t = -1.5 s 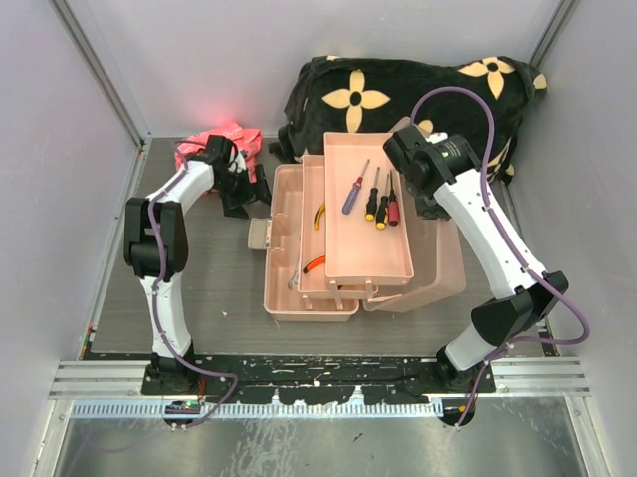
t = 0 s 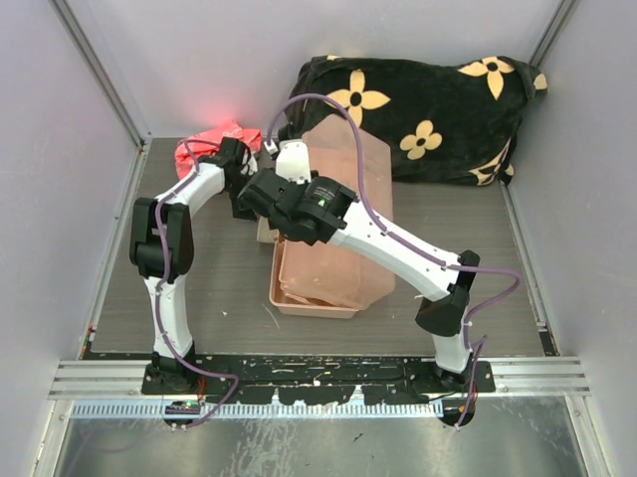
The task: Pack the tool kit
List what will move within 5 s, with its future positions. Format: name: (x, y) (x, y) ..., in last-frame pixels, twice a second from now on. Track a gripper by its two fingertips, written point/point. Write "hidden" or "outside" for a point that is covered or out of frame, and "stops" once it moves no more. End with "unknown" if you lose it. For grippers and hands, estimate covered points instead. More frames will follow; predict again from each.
robot's left gripper: (258, 219)/(285, 209) (242, 212)/(266, 199) (221, 204)/(243, 188) (235, 232)/(252, 214) (243, 242)/(259, 226) (262, 251)/(276, 238) (265, 253)/(277, 239) (268, 242)/(276, 226) (272, 239)/(277, 222) (279, 225)/(278, 208) (285, 229)/(284, 211)
robot's right gripper: (286, 210)/(311, 206) (269, 215)/(299, 211) (310, 190)/(340, 192) (318, 200)/(347, 201) (317, 204)/(345, 204) (318, 209)/(346, 209) (319, 209)/(347, 210) (318, 212)/(344, 212) (307, 212)/(332, 211) stops

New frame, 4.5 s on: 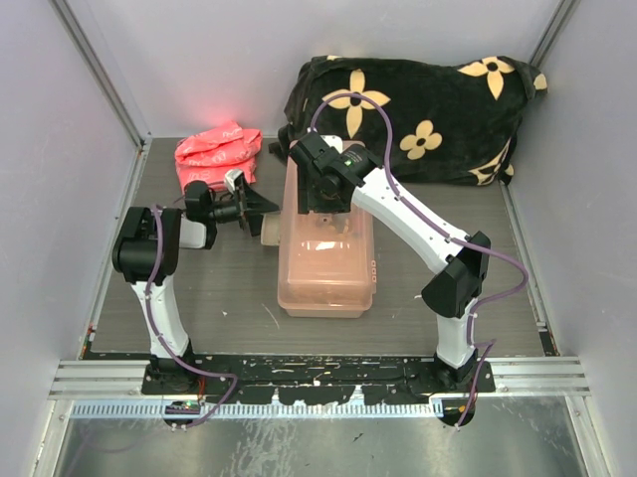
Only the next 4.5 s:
robot's left gripper: (279, 225)/(278, 207) (285, 230)/(283, 212) (282, 230)/(280, 211) (274, 225)/(274, 209) (269, 233)/(274, 221) (279, 233)/(284, 218) (287, 218)/(288, 201) (258, 204)/(269, 197) (249, 237)/(262, 232) (249, 237)/(262, 232)
robot's right gripper: (307, 212)/(332, 211) (307, 213)/(332, 212) (308, 213)/(333, 213) (308, 214)/(333, 213) (308, 214)/(333, 213) (309, 214)/(333, 214) (314, 215)/(338, 214) (309, 213)/(339, 212) (329, 195)/(369, 198) (356, 206)/(395, 213)

